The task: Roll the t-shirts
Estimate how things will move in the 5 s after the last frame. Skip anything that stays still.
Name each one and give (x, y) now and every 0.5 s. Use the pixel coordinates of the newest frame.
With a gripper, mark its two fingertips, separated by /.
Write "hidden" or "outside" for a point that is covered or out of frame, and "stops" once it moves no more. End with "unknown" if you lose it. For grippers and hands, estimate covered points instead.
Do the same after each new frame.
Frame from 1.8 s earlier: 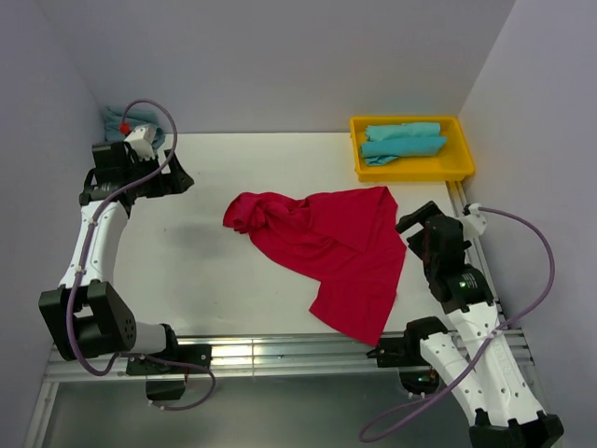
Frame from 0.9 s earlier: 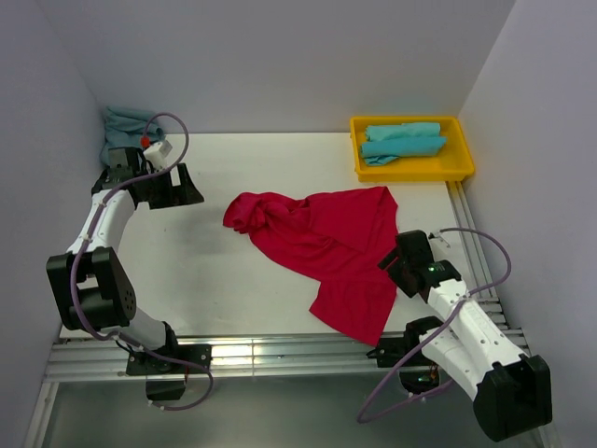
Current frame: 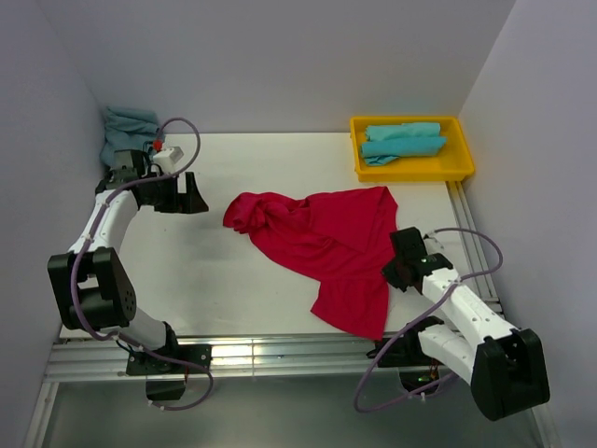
red t-shirt: (331, 245) (304, 214) (322, 218) (340, 222) (306, 211) (304, 216) (308, 220) stops
robot's left gripper: (185, 207)/(208, 208) (214, 234)/(231, 237) (229, 226)/(246, 228) (249, 229)/(249, 229) (208, 167)/(208, 167) (199, 159)/(207, 159) (186, 172)/(199, 174) (217, 247)/(226, 251) (227, 244)/(235, 248) (232, 247)/(240, 251) (231, 244)/(231, 244)
robot's right gripper: (386, 277)/(386, 277) (396, 196)/(396, 196) (402, 184)/(402, 184) (401, 184)/(401, 184) (414, 186)/(414, 186) (415, 196)/(415, 196) (413, 199)/(413, 199) (410, 201)/(410, 201) stops

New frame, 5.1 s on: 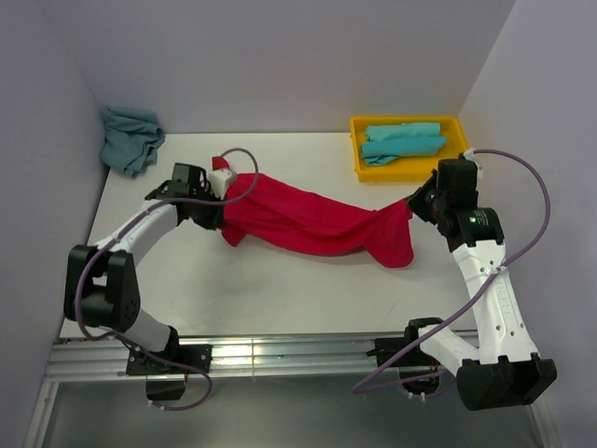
red t-shirt: (308, 219) (299, 187) (251, 193) (250, 210) (274, 187) (267, 114) (272, 153) (273, 182) (272, 189) stops
robot's left gripper: (224, 225)/(224, 225) (149, 148)/(149, 148) (98, 125)/(98, 125) (79, 107)/(79, 107) (138, 110)/(138, 110) (118, 65)/(118, 65) (139, 135)/(139, 135) (166, 226)/(166, 226) (167, 231)/(167, 231) stops
robot's right gripper: (409, 200)/(409, 200) (414, 173)/(414, 173) (415, 166)/(415, 166) (427, 151)/(427, 151) (381, 106)/(381, 106) (381, 48)/(381, 48) (368, 138)/(368, 138) (362, 204)/(362, 204) (366, 212)/(378, 221) (375, 249)/(385, 258) (374, 247)/(383, 255)

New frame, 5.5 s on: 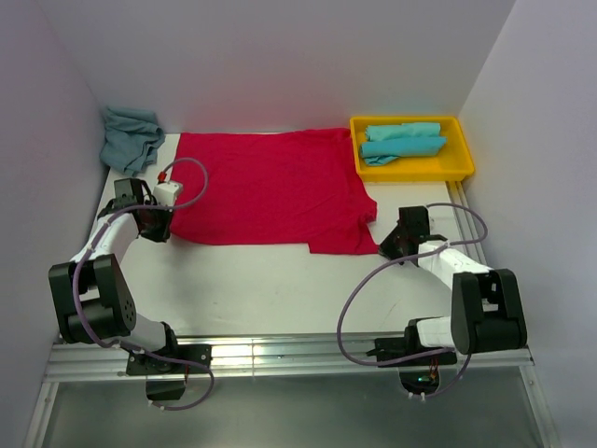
red t-shirt: (271, 189) (273, 194) (276, 199) (277, 206) (277, 205) (275, 196) (274, 193) stops
robot's left gripper: (169, 236)/(169, 236) (168, 236)/(168, 236) (166, 245)/(166, 245) (163, 263)/(163, 263) (164, 251)/(164, 251) (164, 223)/(164, 223) (171, 212)/(171, 212) (170, 209)/(170, 209) (168, 208)/(170, 209) (156, 196)/(176, 201) (149, 221)/(166, 222)
robot's right gripper: (380, 251)/(380, 251) (385, 241)/(385, 241) (389, 256)/(389, 256) (392, 276)/(392, 276) (389, 258)/(389, 258) (380, 216)/(380, 216) (374, 200)/(374, 200) (369, 197)/(369, 197) (364, 187)/(364, 187) (362, 184)/(370, 191) (372, 224)/(380, 232)

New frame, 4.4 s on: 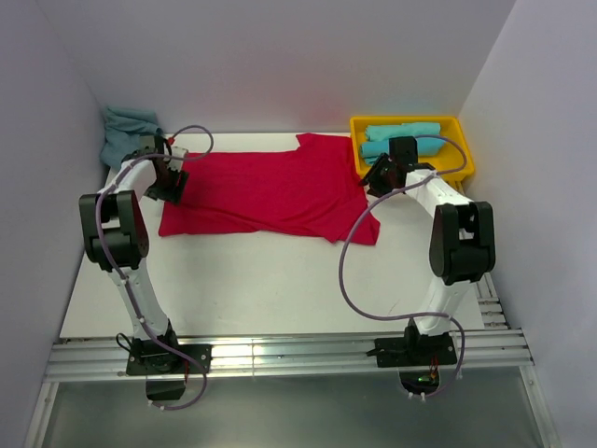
red t-shirt: (273, 190) (273, 190) (273, 190) (273, 190) (273, 190) (273, 196) (272, 201) (271, 208) (270, 219) stops
robot's left gripper: (158, 199)/(177, 204) (148, 214)/(166, 216) (159, 233)/(172, 230) (165, 232)/(169, 230) (167, 231)/(167, 231) (167, 231)/(167, 231) (162, 235)/(162, 235) (154, 251)/(154, 251) (149, 259)/(156, 260) (138, 247)/(150, 249) (135, 239)/(146, 240)
robot's right gripper: (361, 184)/(368, 191) (372, 216)/(380, 223) (370, 235)/(379, 244) (367, 239)/(375, 247) (366, 237)/(374, 246) (371, 238)/(371, 238) (382, 246)/(382, 246) (387, 257)/(387, 257) (386, 265)/(393, 271) (372, 260)/(382, 267) (342, 265)/(352, 271)

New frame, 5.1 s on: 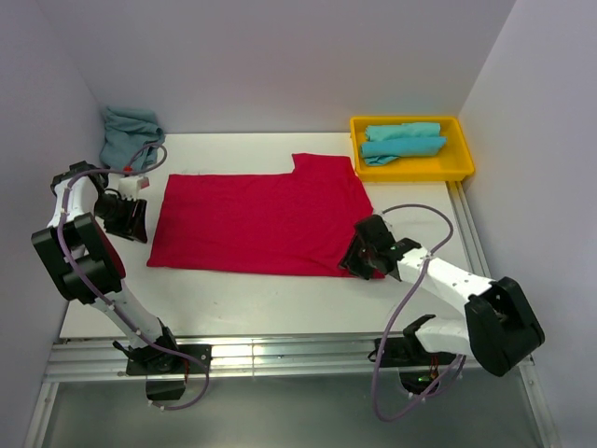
robot's left gripper: (135, 239)/(146, 240) (134, 236)/(146, 238) (136, 225)/(148, 227) (152, 216)/(163, 221) (161, 222)/(170, 227) (167, 226)/(175, 230) (169, 228)/(173, 231) (170, 230)/(171, 230) (169, 229)/(169, 229) (165, 227)/(165, 227) (160, 227)/(160, 227)
robot's right gripper: (339, 266)/(349, 271) (337, 263)/(337, 263) (326, 237)/(326, 237) (323, 236)/(323, 236) (319, 235)/(319, 235) (319, 236)/(319, 236) (319, 236)/(319, 236) (319, 236)/(319, 236) (317, 231)/(317, 231) (320, 218)/(320, 218) (325, 217)/(325, 217)

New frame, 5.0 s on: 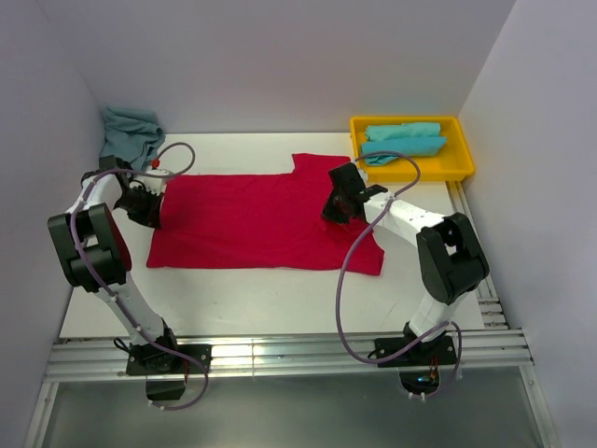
robot's left gripper: (160, 227)/(160, 227) (159, 224)/(159, 224) (159, 217)/(159, 217) (161, 216)/(161, 216) (163, 216)/(163, 216) (163, 217)/(163, 217) (155, 215)/(168, 218) (136, 219)/(150, 223) (145, 254)/(157, 258) (150, 260)/(161, 263) (152, 263)/(162, 265)
robot's right gripper: (325, 217)/(325, 217) (325, 207)/(325, 207) (328, 212)/(328, 212) (329, 209)/(329, 209) (330, 208)/(330, 208) (329, 202)/(329, 202) (327, 201)/(340, 205) (351, 222)/(365, 229) (361, 258)/(374, 267) (358, 265)/(370, 274) (365, 262)/(366, 263)

